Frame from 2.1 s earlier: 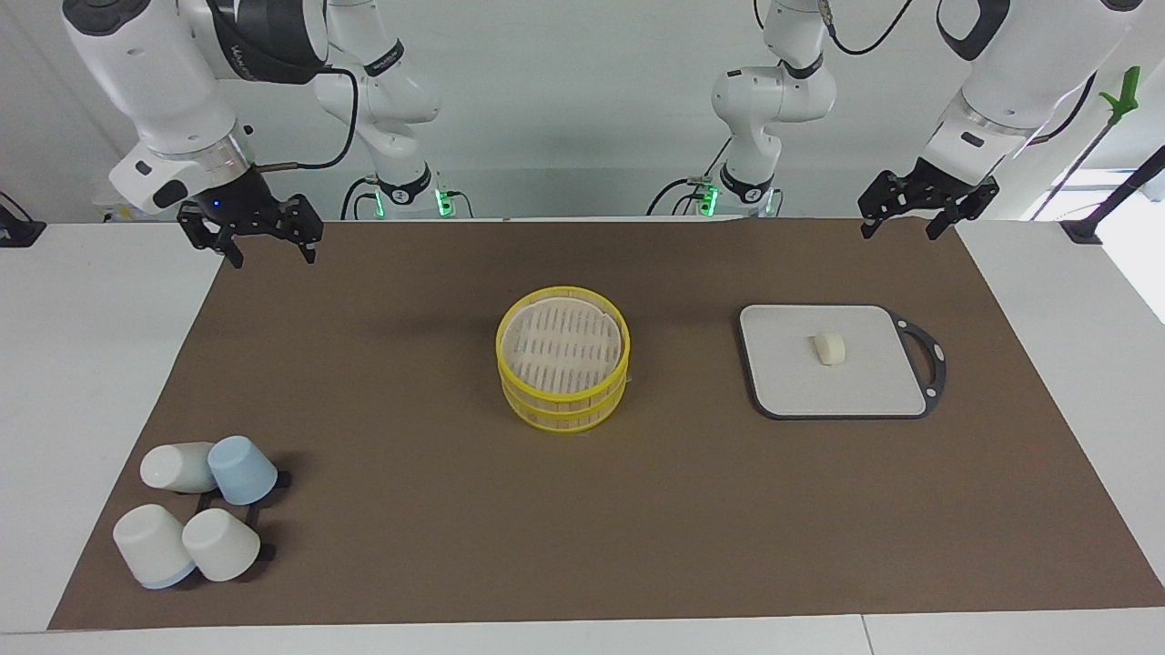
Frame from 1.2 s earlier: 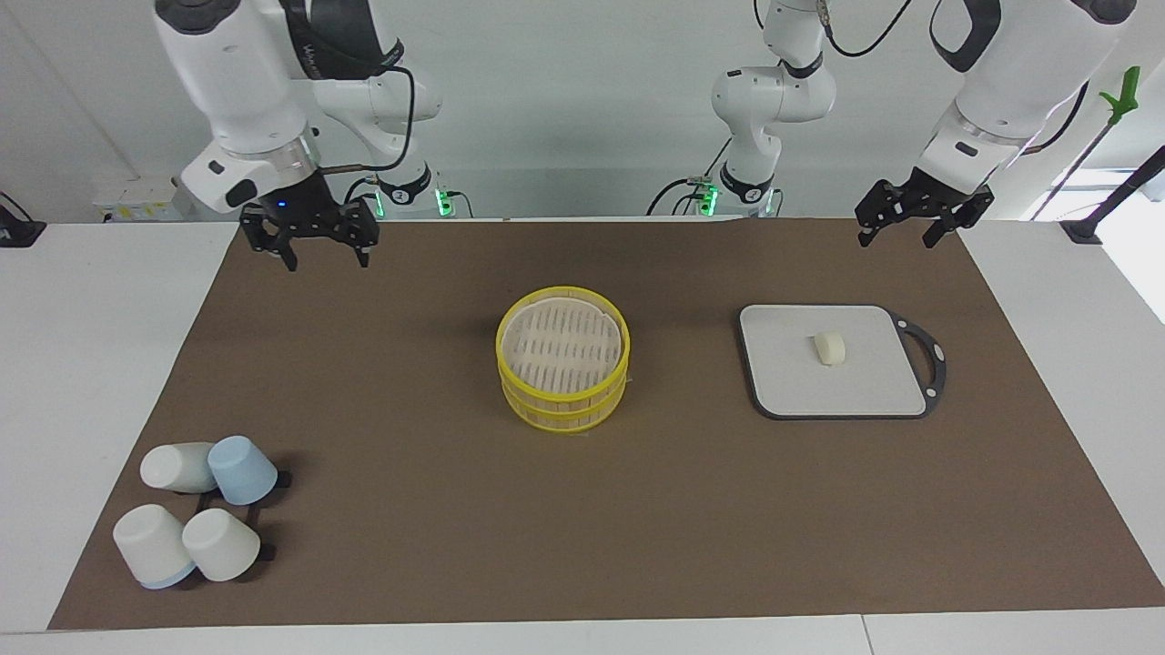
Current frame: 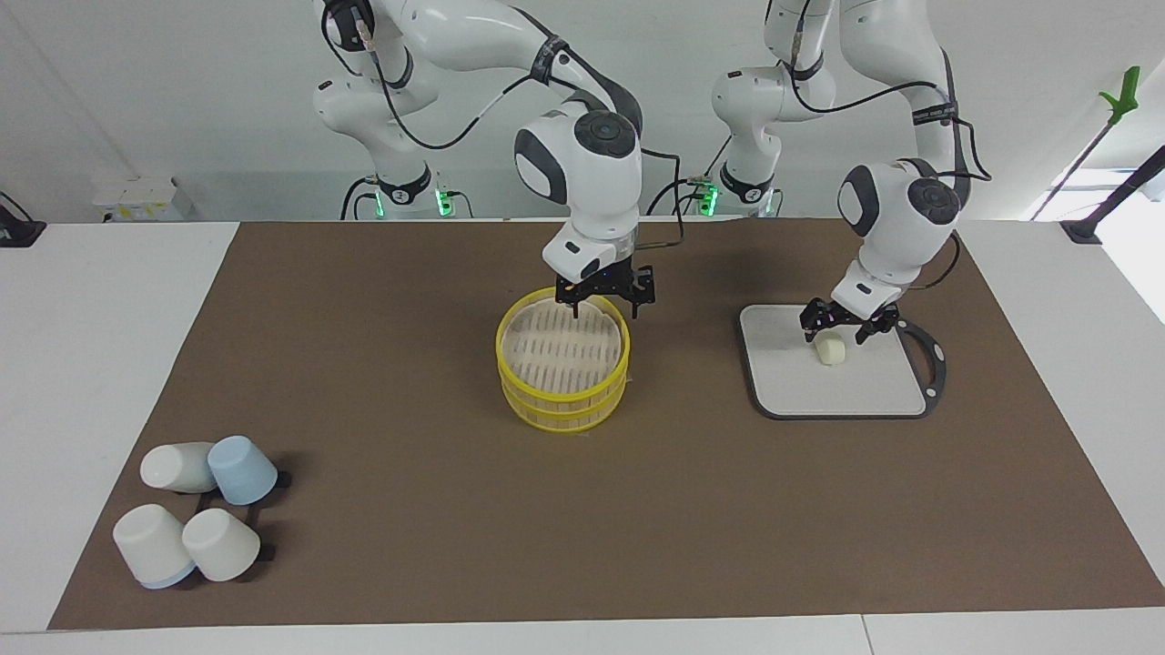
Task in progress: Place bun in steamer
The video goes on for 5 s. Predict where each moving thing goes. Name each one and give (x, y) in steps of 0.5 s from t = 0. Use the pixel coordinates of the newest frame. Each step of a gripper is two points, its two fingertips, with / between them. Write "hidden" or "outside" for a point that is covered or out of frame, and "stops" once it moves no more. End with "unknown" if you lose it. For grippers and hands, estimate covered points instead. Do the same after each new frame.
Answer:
yellow-rimmed bamboo steamer lid: (562, 348) (562, 348) (562, 348) (550, 348) (529, 348) (411, 379) (358, 390) (339, 393) (331, 392) (329, 390) (349, 384)
small white bun: (830, 348) (830, 348) (830, 348) (831, 348) (832, 349) (823, 340) (703, 335) (598, 349) (569, 365) (566, 366) (574, 360)
robot's left gripper: (812, 340)/(859, 342) (809, 346)/(856, 349) (815, 349)/(851, 353) (823, 352)/(843, 354) (825, 353)/(842, 354) (816, 345)/(831, 345) (693, 336)/(710, 334) (571, 347)/(588, 347) (559, 369)/(574, 369) (548, 368)/(587, 366) (588, 360)/(637, 352)
robot's right gripper: (578, 316)/(631, 317) (587, 333)/(638, 334) (595, 334)/(645, 337) (610, 347)/(631, 348) (605, 346)/(610, 347) (481, 362)/(487, 361) (434, 371)/(440, 370) (414, 375)/(420, 374) stops

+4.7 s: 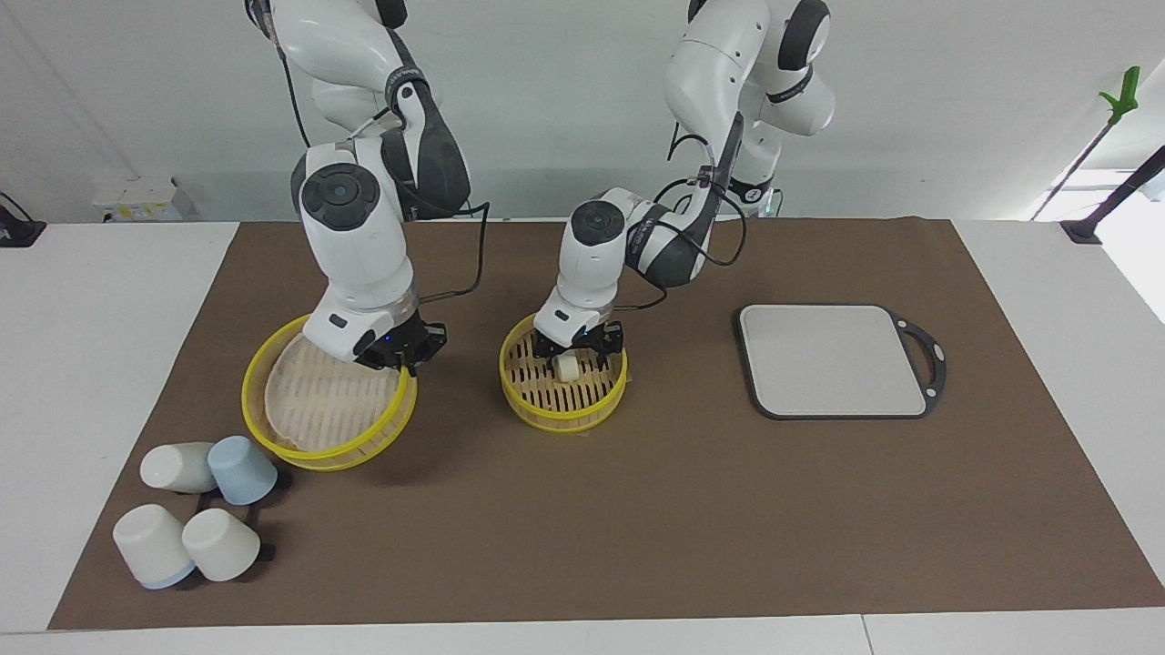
yellow-rimmed bamboo steamer lid: (329, 389) (367, 379) (481, 343) (539, 333) (560, 334) (561, 340) stops
robot's left gripper: (551, 368)/(598, 364) (634, 330)/(685, 320) (731, 281)/(782, 272) (843, 246)/(902, 242) (863, 243)/(923, 240) (873, 225)/(936, 221) (870, 226)/(932, 225) (871, 237)/(931, 236) stops
robot's right gripper: (405, 374)/(410, 373) (442, 367)/(447, 366) (555, 338)/(560, 337) (618, 324)/(623, 324) (619, 333)/(624, 333) (622, 340)/(627, 340) (622, 346)/(626, 346) (623, 349)/(628, 349) stops

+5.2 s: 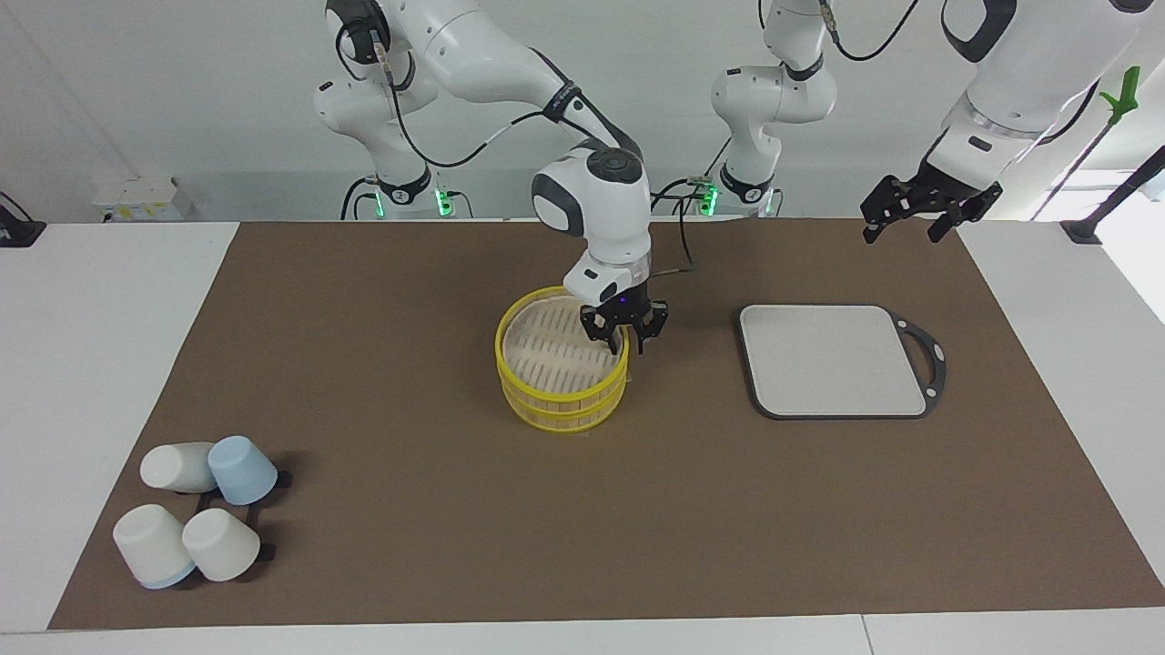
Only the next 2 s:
robot's right gripper: (614, 355)/(637, 354) (534, 340)/(591, 338) (392, 313)/(457, 305) (303, 253)/(371, 247) (257, 244)/(327, 241)

